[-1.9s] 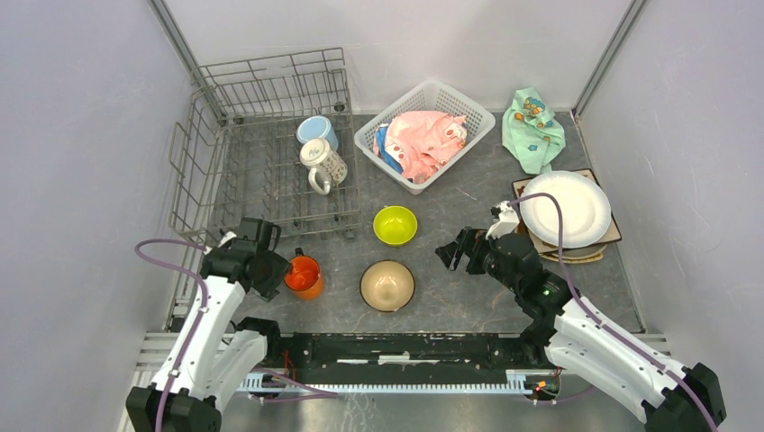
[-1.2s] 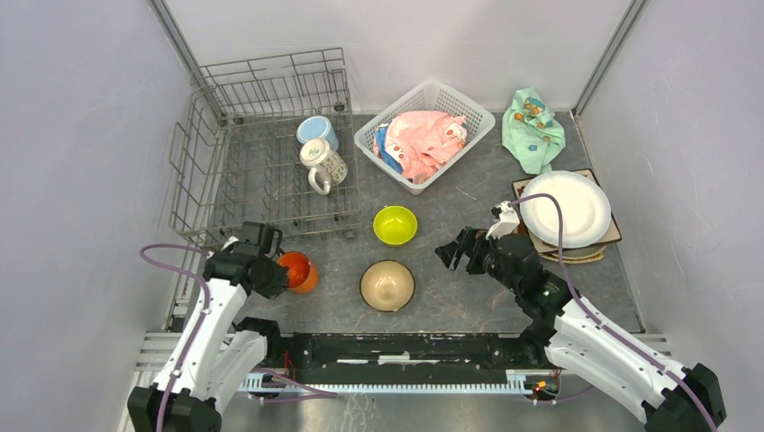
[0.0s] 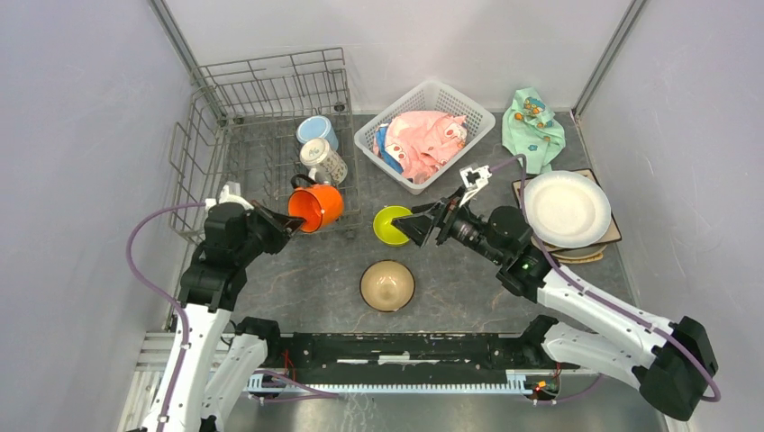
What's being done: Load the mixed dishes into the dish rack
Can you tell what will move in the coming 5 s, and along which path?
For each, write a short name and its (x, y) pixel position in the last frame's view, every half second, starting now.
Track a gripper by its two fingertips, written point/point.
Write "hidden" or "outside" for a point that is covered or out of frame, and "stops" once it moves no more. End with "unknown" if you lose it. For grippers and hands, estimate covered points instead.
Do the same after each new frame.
orange mug: (315, 205) (331, 197) (337, 194) (340, 193) (353, 200) (372, 207) (391, 219) (397, 233) (399, 239) (405, 241) (414, 244)
left gripper: (304, 220)/(300, 226) (319, 210)/(315, 216) (326, 208)/(321, 214) (330, 207)/(325, 213) (340, 210)/(335, 216) (358, 208)/(353, 214) (377, 211)/(373, 217) (385, 219)/(381, 225) (386, 222)/(382, 228) (381, 216)/(383, 233) (374, 209)/(384, 240)
right gripper: (411, 209)/(393, 223) (378, 208)/(356, 228) (365, 205)/(339, 226) (366, 202)/(337, 224) (386, 195)/(357, 221) (412, 180)/(388, 210) (425, 188)/(409, 213) (414, 202)/(406, 229) (398, 216)/(398, 229) stops

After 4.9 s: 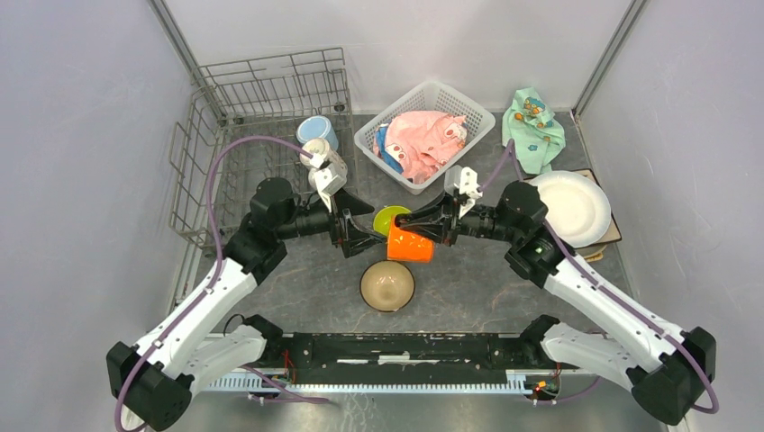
orange mug: (411, 242) (438, 255) (465, 268) (474, 276) (469, 281) (465, 284) stops
left gripper: (375, 209)/(384, 240) (364, 208)/(377, 239) (353, 208)/(371, 238) (343, 207)/(363, 237) (335, 206)/(355, 237) (333, 206)/(353, 238) (338, 208)/(357, 240) (355, 205)/(370, 235) (393, 224)/(398, 249) (433, 249)/(428, 269) (440, 258)/(435, 273)
right gripper: (396, 218)/(399, 226) (422, 233)/(426, 240) (448, 248)/(454, 255) (453, 260)/(459, 268) (442, 270)/(447, 278) (436, 275)/(441, 283) (433, 275)/(440, 284) (436, 247)/(452, 269) (484, 221)/(476, 244) (540, 201)/(501, 221) (545, 204)/(506, 221)

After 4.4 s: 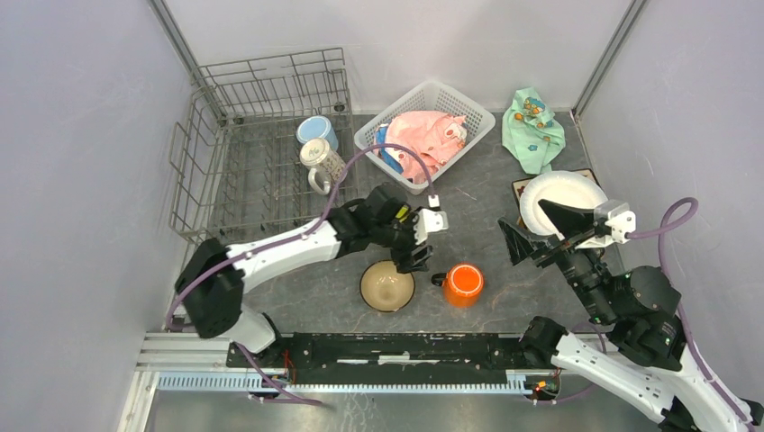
orange mug: (462, 285) (463, 284) (464, 284) (466, 283) (449, 244) (418, 179) (354, 161) (334, 176) (333, 184) stops
left gripper: (432, 248)/(427, 268) (439, 257)/(434, 273) (446, 265)/(442, 277) (452, 273)/(449, 282) (435, 240)/(431, 250) (403, 185)/(398, 195) (342, 174)/(337, 184) (324, 186)/(320, 196) (323, 193)/(319, 202) stops
right gripper: (540, 200)/(500, 221) (544, 203)/(505, 221) (549, 206)/(510, 222) (554, 209)/(514, 222) (545, 211)/(506, 225) (536, 212)/(497, 227) (527, 212)/(488, 228) stops

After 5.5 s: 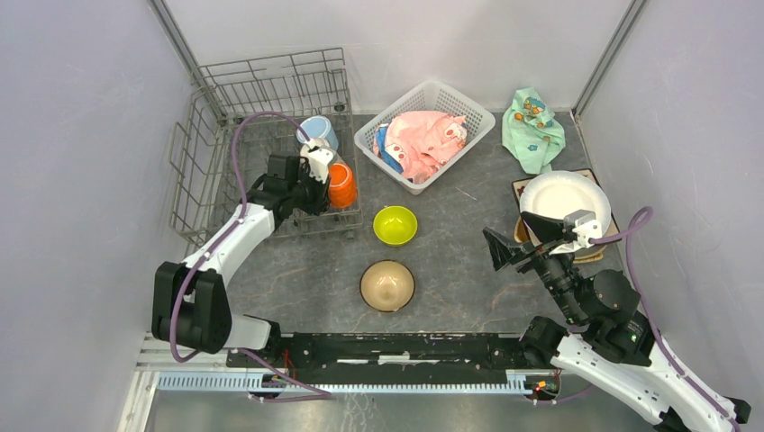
left gripper: (330, 196)/(326, 205) (330, 196)/(326, 205) (328, 193)/(324, 211) (329, 186)/(322, 210) (337, 188)/(324, 208) (330, 169)/(321, 187) (329, 153)/(324, 171) (343, 150)/(334, 168) (353, 148)/(342, 165) (346, 141)/(336, 156) (330, 122)/(324, 138)
right gripper: (522, 212)/(482, 228) (519, 212)/(480, 229) (516, 212)/(478, 229) (511, 213)/(472, 230) (498, 216)/(461, 232) (494, 217)/(457, 233) (493, 215)/(456, 230) stops

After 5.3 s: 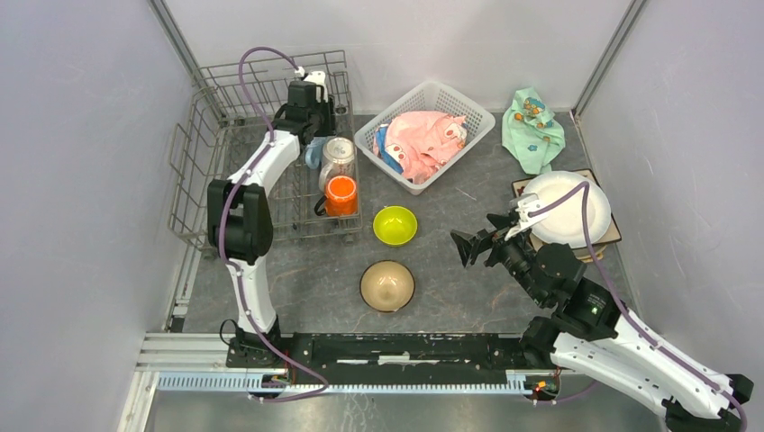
left gripper: (334, 119)/(328, 136) (340, 117)/(334, 132) (351, 120)/(344, 136) (348, 115)/(341, 131) (339, 120)/(338, 143) (331, 178)/(334, 209) (325, 204)/(339, 228) (319, 212)/(341, 229) (310, 215)/(338, 230) stops
right gripper: (487, 215)/(450, 232) (489, 214)/(452, 230) (488, 212)/(451, 230) (489, 213)/(451, 230) (468, 223)/(450, 241) (454, 225)/(452, 258) (468, 203)/(461, 237) (521, 188)/(507, 211) (563, 209)/(549, 224) (570, 225)/(557, 235) (568, 232)/(558, 242)

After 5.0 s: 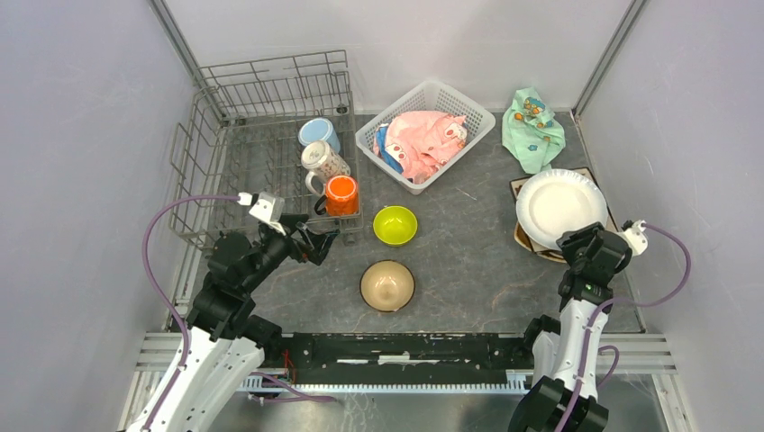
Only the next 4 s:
round white plate: (561, 209) (546, 215) (549, 216) stops
square patterned plate: (563, 210) (547, 209) stops
left gripper: (310, 216)/(338, 230) (310, 216)/(338, 230) (310, 216)/(338, 230) (312, 214)/(339, 230) (323, 202)/(343, 225) (361, 193)/(381, 218) (404, 185)/(426, 210) (451, 183)/(476, 211) (482, 184)/(508, 210)
right gripper: (568, 233)/(559, 242) (568, 232)/(559, 242) (570, 231)/(561, 241) (572, 230)/(564, 239) (576, 225)/(565, 236) (586, 199)/(565, 218) (597, 169)/(566, 197) (588, 159)/(553, 189) (579, 161)/(544, 188)

